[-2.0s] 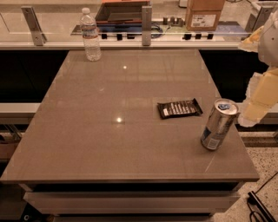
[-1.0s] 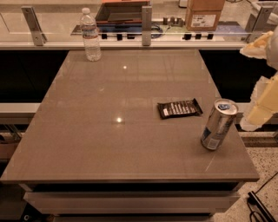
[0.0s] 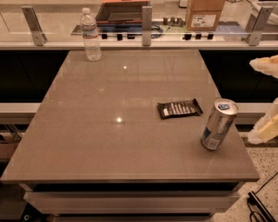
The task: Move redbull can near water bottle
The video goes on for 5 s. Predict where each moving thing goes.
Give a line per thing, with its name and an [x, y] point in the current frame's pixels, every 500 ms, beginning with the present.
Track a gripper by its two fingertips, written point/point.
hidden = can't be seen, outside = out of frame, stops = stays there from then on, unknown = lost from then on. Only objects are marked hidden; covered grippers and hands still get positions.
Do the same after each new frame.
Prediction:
robot gripper: [251, 140]/[251, 63] [239, 143]/[254, 70] [232, 144]/[256, 78] [228, 149]/[252, 89] [220, 152]/[245, 94] [212, 150]/[239, 95] [202, 147]/[232, 96] [198, 141]/[224, 98] [197, 129]/[212, 104] [197, 126]/[208, 106] [197, 123]/[205, 108]

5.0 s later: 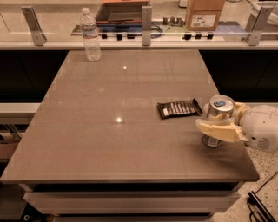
silver Red Bull can: [217, 121] [213, 110] [210, 89] [193, 70] [176, 51] [163, 43] [151, 41] [139, 42] [128, 44] [119, 45] [117, 47]
robot gripper: [197, 123]/[205, 108] [194, 111]/[203, 97] [190, 90]/[200, 77] [174, 71]/[186, 57] [159, 52]/[172, 38] [147, 43]/[159, 31] [136, 42]/[146, 30] [125, 43]/[135, 32] [114, 45]/[124, 33] [105, 46]/[115, 35] [104, 48]/[114, 37]

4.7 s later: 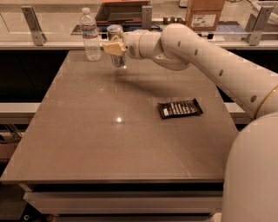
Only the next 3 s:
silver Red Bull can: [117, 46] [117, 48] [115, 50] [114, 50] [113, 49] [112, 49] [111, 49]
robot gripper: [104, 46]/[114, 35] [103, 49]/[113, 38] [103, 51]/[112, 40] [102, 50]/[111, 40] [102, 50]/[111, 39] [100, 50]/[110, 39] [98, 52]/[109, 37]

